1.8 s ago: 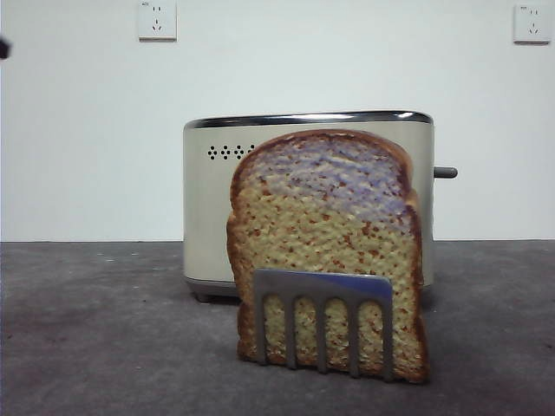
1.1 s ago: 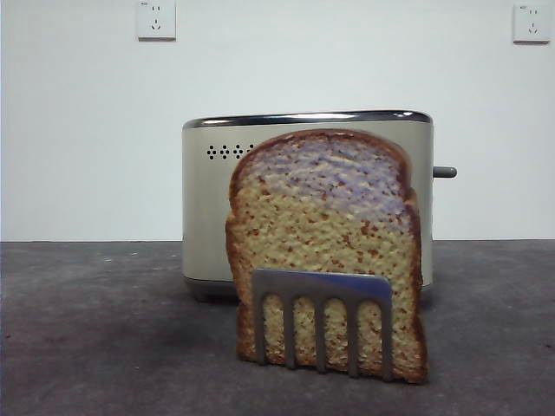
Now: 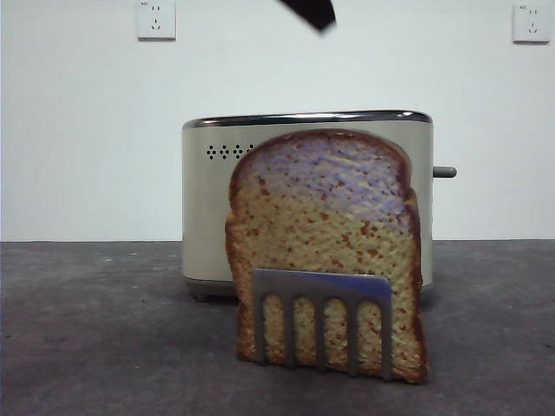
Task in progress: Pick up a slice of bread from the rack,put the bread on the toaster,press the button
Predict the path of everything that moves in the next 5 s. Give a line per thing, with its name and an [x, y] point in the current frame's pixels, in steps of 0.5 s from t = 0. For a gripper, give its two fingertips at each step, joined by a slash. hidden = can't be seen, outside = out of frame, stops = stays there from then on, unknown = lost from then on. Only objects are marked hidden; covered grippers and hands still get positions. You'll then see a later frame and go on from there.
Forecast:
slice of bread: [327, 256] [330, 255] [327, 234] [307, 119] [314, 0] [313, 23] [307, 48] [304, 75] [304, 110] [300, 125] [297, 126]
left gripper: [327, 27]/[321, 19] [308, 112]/[303, 104] [287, 160]/[284, 152] [262, 84]/[265, 79] outside outside [284, 9]/[285, 5] [281, 40]/[283, 37] [285, 82]/[287, 78] outside outside

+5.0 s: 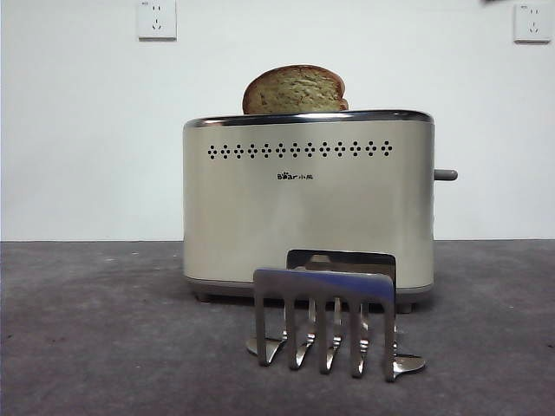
slice of bread: [297, 126] [297, 126] [297, 126] [297, 135] [297, 156] [297, 170] [297, 172] [297, 172] [297, 171] [296, 152] [295, 128]
gray toaster lever: [445, 175] [445, 175] [445, 175] [445, 186] [445, 205] [444, 228] [444, 232] [444, 232] [444, 231] [444, 207] [445, 178]
right gripper: [481, 0]/[484, 3] [439, 113]/[441, 117] [435, 148]/[437, 153] [441, 175]/[445, 180] [441, 195]/[445, 199] [436, 217]/[439, 221] [435, 221]/[438, 225] [436, 221]/[439, 225] [440, 220]/[443, 224] [447, 181]/[450, 185] [453, 133]/[455, 136]

